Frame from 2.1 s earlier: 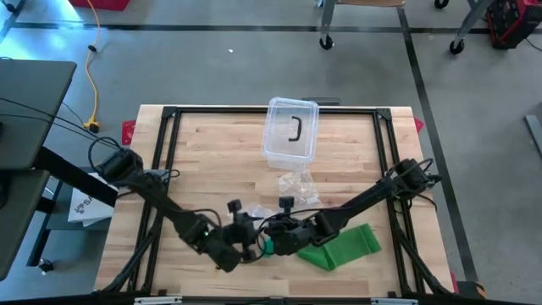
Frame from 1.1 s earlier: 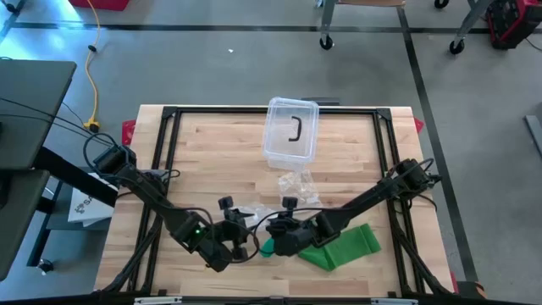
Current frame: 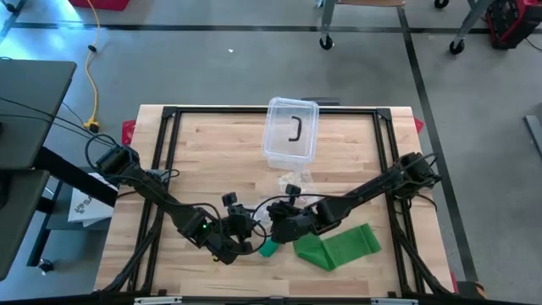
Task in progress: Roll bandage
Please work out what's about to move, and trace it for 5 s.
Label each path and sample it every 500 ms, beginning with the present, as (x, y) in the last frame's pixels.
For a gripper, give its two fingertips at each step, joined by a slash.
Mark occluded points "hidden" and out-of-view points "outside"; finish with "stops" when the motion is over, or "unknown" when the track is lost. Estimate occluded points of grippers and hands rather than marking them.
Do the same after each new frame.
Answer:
teal rolled bandage: (271, 245) (272, 245) (271, 246) (270, 246) (271, 246) (271, 244) (270, 236) (269, 229) (269, 221) (266, 218) (258, 219)
clear plastic bag: (260, 218) (256, 212) (257, 213) (254, 216) (246, 210) (240, 206) (244, 207) (248, 207) (248, 210) (248, 214) (250, 219)
robot's left gripper: (257, 210)/(260, 219) (260, 212)/(263, 221) (259, 208)/(262, 215) (257, 222)/(259, 226) (240, 218)/(240, 218) (235, 220)/(235, 220) (237, 222)/(238, 222) (244, 221)/(244, 221) (252, 223)/(252, 223) (257, 228)/(257, 228) (262, 229)/(262, 229)
robot's right gripper: (268, 208)/(268, 208) (269, 206)/(269, 206) (269, 212)/(269, 212) (266, 227)/(266, 227) (274, 232)/(272, 223) (282, 245)/(277, 232) (281, 248)/(277, 238) (282, 236)/(282, 235) (280, 223)/(280, 222) (279, 228)/(279, 227) (267, 224)/(267, 223)

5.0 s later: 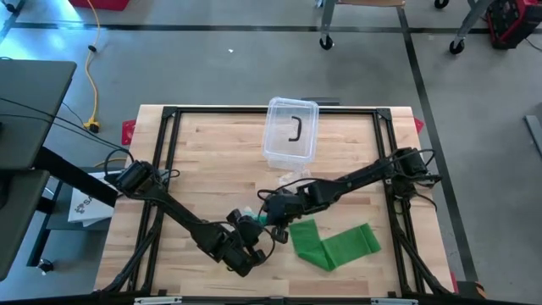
teal rolled bandage: (258, 219) (250, 220) (246, 227) (257, 234) (261, 241) (275, 253) (263, 243) (260, 245) (261, 248) (266, 245) (271, 243)
clear plastic bag: (250, 219) (249, 220) (246, 227) (257, 234) (261, 241) (275, 252) (264, 242) (259, 246) (259, 249) (265, 246) (271, 242)
robot's left gripper: (262, 229)/(262, 229) (259, 233)/(259, 233) (251, 240)/(251, 240) (273, 251)/(273, 251) (271, 254)/(271, 254) (267, 253)/(267, 253) (254, 237)/(254, 237) (253, 245)/(253, 245) (253, 242)/(253, 244) (262, 218)/(263, 232) (274, 231)/(275, 244)
robot's right gripper: (267, 224)/(267, 223) (258, 223)/(258, 222) (247, 234)/(248, 231) (273, 235)/(274, 229) (272, 249)/(272, 239) (277, 242)/(277, 227) (296, 263)/(293, 246) (277, 254)/(275, 243) (281, 243)/(281, 242) (283, 233)/(283, 233) (276, 235)/(276, 235)

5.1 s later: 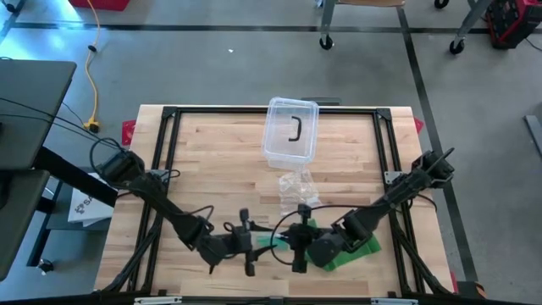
teal rolled bandage: (272, 242) (278, 247) (284, 252) (275, 253) (269, 255) stops
clear plastic bag: (272, 241) (278, 247) (283, 252) (276, 253) (270, 255) stops
robot's left gripper: (275, 232)/(277, 245) (270, 237)/(272, 243) (271, 243)/(272, 244) (266, 248)/(266, 248) (266, 249)/(266, 249) (265, 250)/(265, 250) (266, 250)/(266, 250) (266, 250)/(266, 250) (266, 250)/(266, 250) (267, 249)/(268, 252) (285, 247)/(287, 260)
robot's right gripper: (276, 236)/(276, 236) (281, 244)/(281, 244) (283, 251)/(283, 250) (292, 253)/(292, 245) (283, 257)/(283, 251) (278, 251)/(278, 250) (274, 251)/(274, 245) (289, 258)/(288, 248) (281, 253)/(281, 248) (283, 255)/(283, 255) (283, 255)/(283, 255)

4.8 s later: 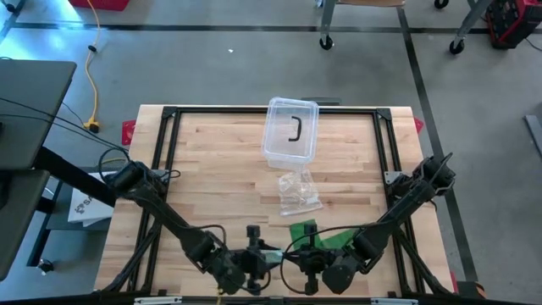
robot's left gripper: (280, 249)/(281, 261) (284, 255)/(285, 261) (282, 260)/(282, 261) (272, 262)/(272, 264) (258, 264)/(258, 268) (260, 251)/(262, 263) (263, 257)/(264, 261) (259, 262)/(259, 264) (249, 265)/(250, 267) (248, 266)/(249, 269) (254, 247)/(258, 263)

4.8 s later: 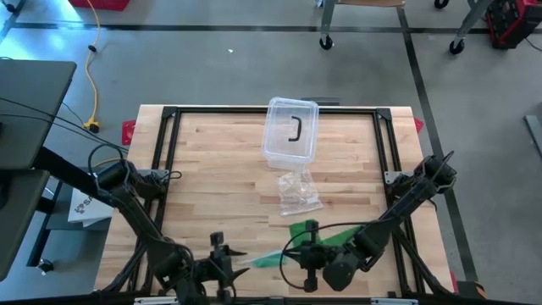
teal rolled bandage: (268, 260) (261, 252) (253, 245) (238, 230) (223, 215) stops
clear plastic bag: (265, 259) (259, 251) (252, 244) (239, 228) (225, 211) stops
robot's left gripper: (247, 254)/(249, 267) (263, 250)/(265, 263) (258, 249)/(258, 250) (210, 204)/(210, 204) (219, 214)/(221, 216) (212, 200)/(220, 207) (247, 221)/(252, 231) (266, 245)/(270, 255) stops
robot's right gripper: (283, 252)/(283, 252) (281, 252)/(281, 252) (281, 251)/(281, 251) (295, 252)/(296, 241) (297, 255)/(298, 242) (313, 262)/(312, 249) (303, 239)/(302, 228) (290, 219)/(290, 212) (287, 219)/(287, 214) (285, 211)/(285, 209) (283, 212)/(283, 212)

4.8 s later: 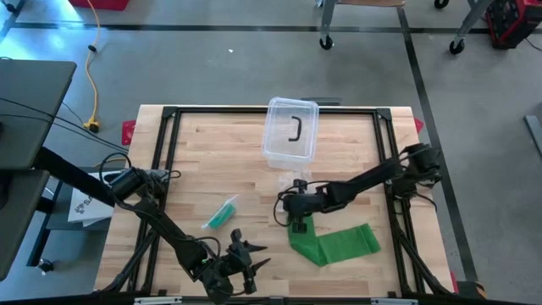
clear plastic bag: (297, 192) (296, 192) (296, 192) (296, 192) (298, 192) (298, 192) (299, 192) (299, 192) (301, 191) (292, 204) (293, 227)
robot's right gripper: (284, 209)/(284, 209) (291, 213)/(291, 210) (306, 210)/(306, 201) (307, 214)/(306, 205) (314, 209)/(313, 200) (312, 199)/(312, 189) (315, 202)/(315, 193) (314, 212)/(312, 203) (313, 209)/(313, 208) (308, 215)/(308, 215) (313, 237)/(313, 237)

